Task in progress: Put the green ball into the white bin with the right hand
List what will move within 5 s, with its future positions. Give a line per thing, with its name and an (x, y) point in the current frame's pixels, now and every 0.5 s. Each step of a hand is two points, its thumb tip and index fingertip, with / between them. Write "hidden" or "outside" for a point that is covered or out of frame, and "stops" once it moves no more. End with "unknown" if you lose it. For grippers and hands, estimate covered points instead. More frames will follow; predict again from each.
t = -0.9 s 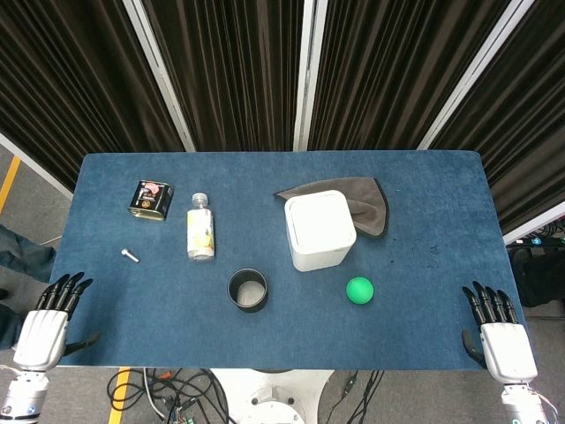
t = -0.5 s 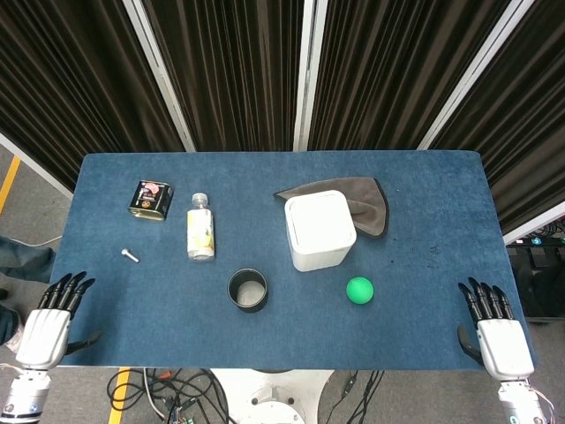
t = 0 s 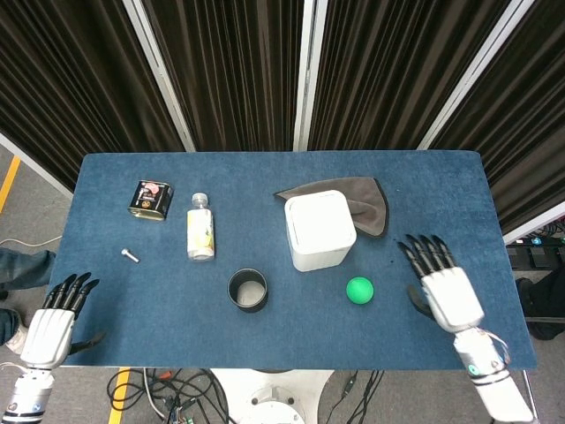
green ball: (359, 290) (359, 290) (359, 290) (359, 290) (359, 290) (359, 290) (359, 290) (361, 287) (375, 259) (347, 224) (309, 225)
right robot hand: (410, 285)/(398, 243) (351, 274)/(331, 235) (328, 269)/(305, 232) (341, 277)/(319, 239) (366, 315)/(344, 277) (365, 311)/(344, 281) (363, 307)/(344, 281) (365, 302)/(347, 275) (380, 277)/(363, 243) (352, 242)/(332, 210) (359, 250)/(346, 198)

